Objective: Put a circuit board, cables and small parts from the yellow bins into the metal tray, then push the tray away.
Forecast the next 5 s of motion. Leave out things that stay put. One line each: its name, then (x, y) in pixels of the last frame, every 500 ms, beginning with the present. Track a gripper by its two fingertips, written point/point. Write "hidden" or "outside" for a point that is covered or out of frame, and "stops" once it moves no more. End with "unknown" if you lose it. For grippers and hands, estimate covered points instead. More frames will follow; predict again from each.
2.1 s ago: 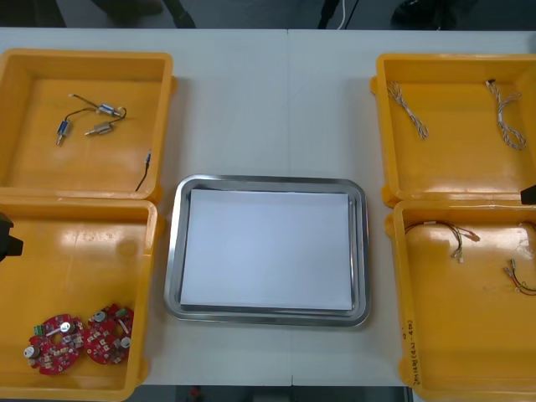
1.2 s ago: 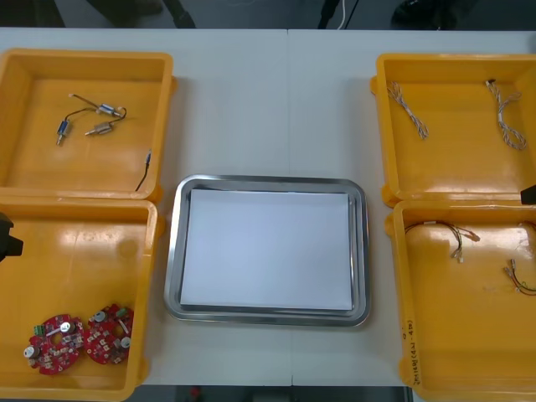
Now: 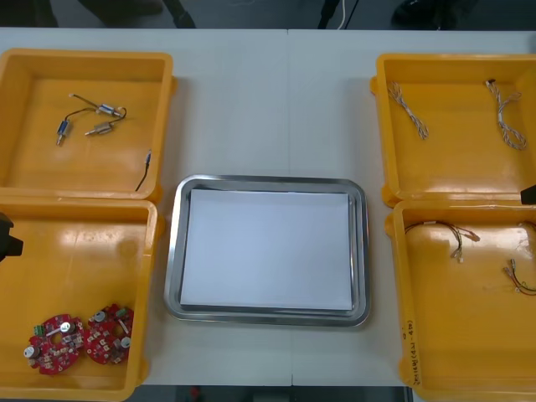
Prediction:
robot's left gripper: (17, 250)/outside (17, 250)/outside (17, 250)/outside (17, 250)/outside (17, 250)/outside (15, 251)/outside (10, 271)/outside (20, 278)/outside (31, 286)/outside (39, 301)/(8, 308) (49, 311)/(20, 319)
robot's right gripper: (522, 200)/outside (522, 200)/outside (522, 200)/outside (522, 200)/outside (522, 200)/outside (529, 201)/outside (530, 241)/outside (518, 247)/outside (496, 260)/(522, 258) stops

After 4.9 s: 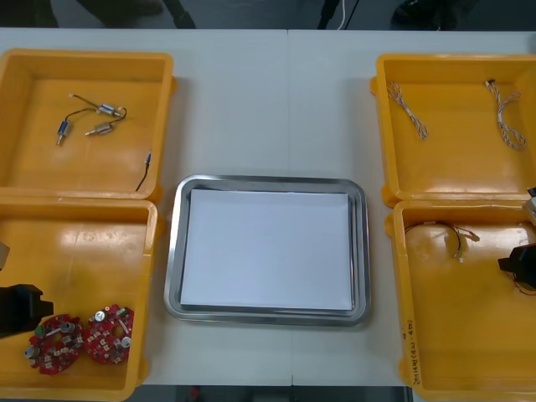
red round circuit board: (54, 344) (54, 344) (54, 344) (54, 344) (55, 345) (54, 346) (47, 341) (38, 323) (29, 306) (36, 280) (77, 257)
multicoloured wire harness: (528, 272) (529, 273) (529, 273) (530, 274) (527, 277) (508, 280) (490, 282) (483, 282) (476, 282) stops
robot's left gripper: (50, 309)/(21, 317) (52, 315)/(23, 323) (56, 318)/(28, 326) (55, 326)/(27, 333) (55, 328)/(27, 336) (43, 332)/(39, 333) (42, 333)/(37, 334) (34, 318)/(29, 319) (20, 292)/(15, 293) (29, 263)/(23, 263) (75, 234)/(70, 234)
robot's right gripper: (499, 264)/(525, 258) (493, 266)/(518, 261) (492, 265)/(514, 261) (501, 267)/(503, 267) (507, 264)/(509, 263) (479, 270)/(481, 270) (461, 272)/(463, 272) (454, 275)/(475, 269) (473, 280)/(500, 276) (494, 261)/(525, 273) (489, 260)/(516, 281)

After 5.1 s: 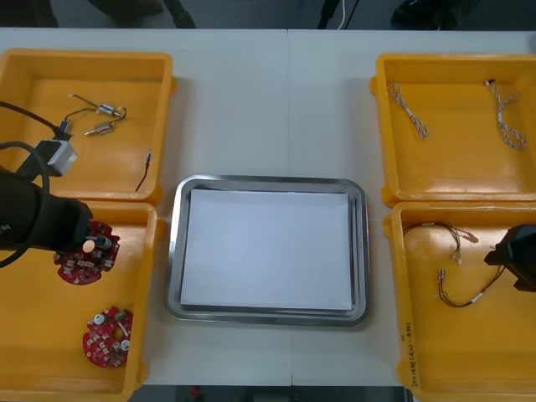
red round circuit board: (86, 252) (140, 247) (176, 258) (200, 271) (208, 281) (211, 280) stops
multicoloured wire harness: (475, 282) (475, 282) (475, 282) (475, 282) (475, 282) (475, 282) (475, 282) (472, 279) (506, 275) (515, 242) (524, 210)
robot's left gripper: (85, 232)/(80, 231) (136, 223)/(131, 222) (182, 240)/(177, 238) (200, 252)/(195, 251) (206, 261)/(202, 259) (209, 260)/(204, 258) (212, 263)/(207, 262) (211, 263)/(207, 262) (222, 264)/(198, 256) (211, 251)/(184, 246) (171, 216)/(141, 215)
robot's right gripper: (486, 262)/(511, 284) (479, 272)/(501, 295) (466, 282)/(488, 304) (464, 287)/(487, 308) (460, 283)/(483, 304) (458, 285)/(479, 306) (460, 288)/(475, 301) (468, 292)/(469, 292) (518, 284)/(519, 284) outside outside

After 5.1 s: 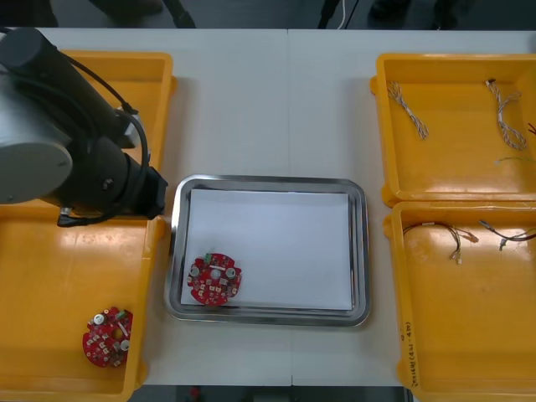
multicoloured wire harness: (526, 203) (489, 181) (444, 197) (357, 216) (321, 239) (307, 265) (306, 273) (305, 281) stops
robot's left gripper: (157, 208)/(126, 208) (96, 177)/(65, 186) (58, 178)/(26, 182) (68, 166)/(40, 159) (98, 156)/(74, 151) (126, 162)/(104, 155) (131, 169)/(110, 164) (134, 168)/(112, 163) (143, 177)/(123, 171) (148, 183)/(128, 176) (149, 181)/(131, 175)
robot's right gripper: outside (500, 180)/(502, 180) (457, 192)/(458, 191) (374, 208)/(374, 207) (336, 230)/(337, 229) (318, 252)/(318, 251) (310, 263)/(310, 262) (314, 277)/(314, 276) (314, 283)/(315, 265) (312, 286)/(313, 258) (329, 254)/(333, 225)

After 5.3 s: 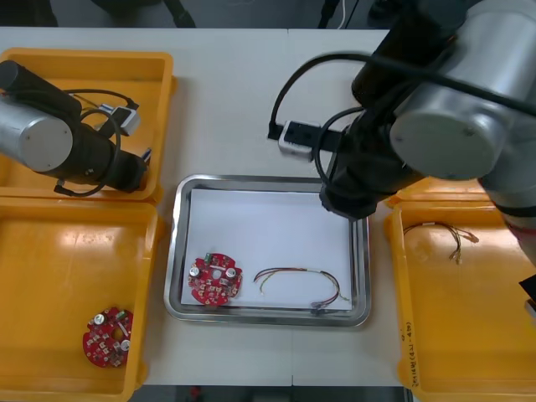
small blue solenoid with black lead: (143, 164) (126, 161) (109, 159) (101, 157) (95, 156) stops
robot's left gripper: (140, 178)/(139, 178) (134, 178)/(134, 178) (104, 175)/(104, 175) (90, 171)/(90, 171) (99, 175)/(80, 168) (89, 170)/(68, 164) (70, 164)/(47, 158) (76, 146)/(52, 138) (88, 143)/(65, 135) (108, 151)/(89, 139) (109, 157)/(91, 145)
robot's right gripper: (328, 204)/(338, 175) (410, 138)/(432, 117) (478, 98)/(508, 89) (504, 110)/(534, 107) (509, 94)/outside (507, 85)/outside (505, 96)/(534, 96) (502, 114)/(529, 116) (495, 119)/(521, 121) (494, 125)/(521, 127) (494, 133)/(520, 136)

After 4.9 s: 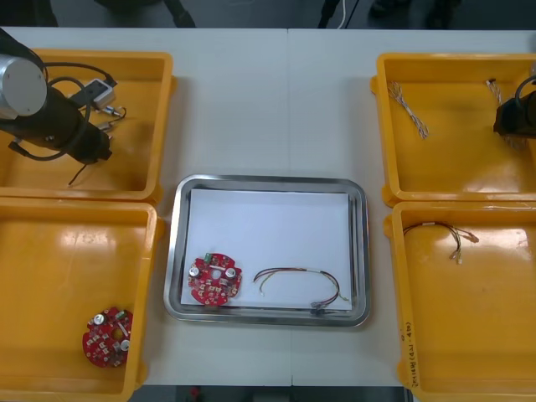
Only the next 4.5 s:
small blue solenoid with black lead: (94, 156) (95, 157) (95, 157) (95, 157) (81, 153) (56, 143) (64, 146) (104, 154) (142, 176) (182, 199)
white twisted cable bundle: (507, 117) (503, 116) (500, 115) (493, 117) (489, 119) (472, 126) (466, 133) (467, 141) (460, 146) (458, 147)
robot's left gripper: (110, 156)/(92, 144) (113, 158)/(94, 146) (110, 157)/(101, 151) (108, 156)/(102, 152) (96, 154)/(90, 150) (74, 139)/(66, 134) (80, 142)/(71, 138) (117, 146)/(107, 145) (153, 168)/(143, 166) (192, 190)/(183, 190)
robot's right gripper: (495, 130)/(521, 133) (502, 135)/(507, 136) (496, 130)/(496, 130) (486, 126)/(487, 126) (483, 129)/(483, 129) (466, 135)/(466, 135) (462, 145)/(462, 144) (462, 152)/(463, 152) (453, 149)/(478, 148) (458, 135)/(485, 137)

